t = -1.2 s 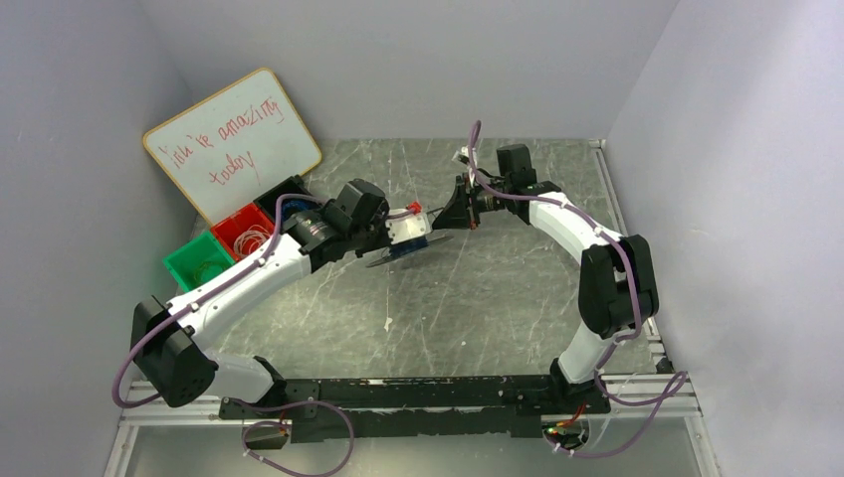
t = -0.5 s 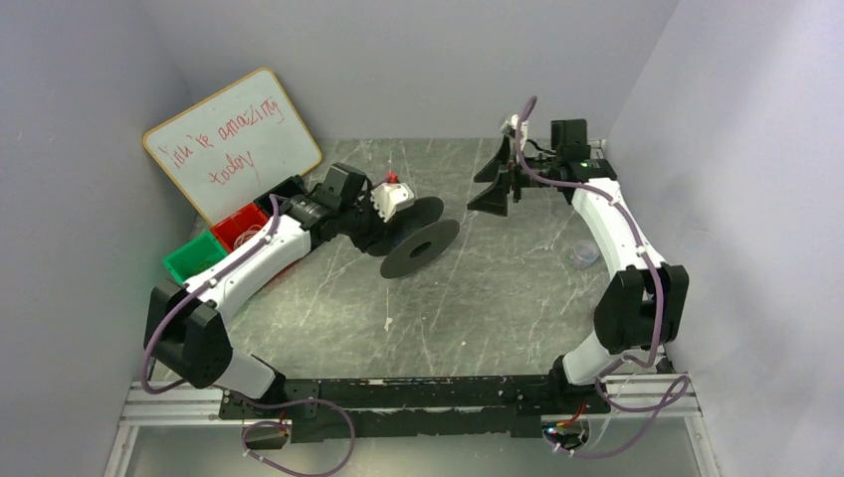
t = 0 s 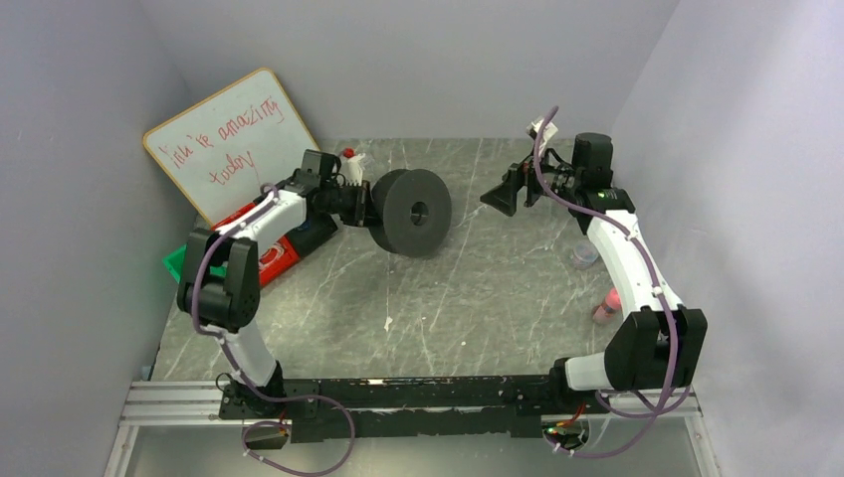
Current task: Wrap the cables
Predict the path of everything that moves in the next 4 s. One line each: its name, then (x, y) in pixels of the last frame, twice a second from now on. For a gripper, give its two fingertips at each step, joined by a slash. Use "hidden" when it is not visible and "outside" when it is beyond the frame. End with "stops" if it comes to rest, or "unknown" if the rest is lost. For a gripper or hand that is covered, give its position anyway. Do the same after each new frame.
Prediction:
black cable spool: (410, 212) (419, 212) (428, 215) (429, 218) (430, 222) stops
robot's left gripper: (386, 227)/(386, 227) (399, 230)/(399, 229) (406, 235)/(408, 234) (401, 241)/(406, 238) (394, 244)/(402, 242) (386, 246)/(397, 244) (365, 221)/(391, 223) (315, 190)/(349, 204) (278, 231)/(315, 251)
robot's right gripper: (482, 196)/(502, 178) (491, 197)/(512, 183) (492, 195)/(513, 182) (491, 196)/(512, 183) (491, 196)/(511, 183) (491, 196)/(511, 183) (495, 196)/(519, 185) (514, 200)/(546, 185) (536, 225)/(577, 208)

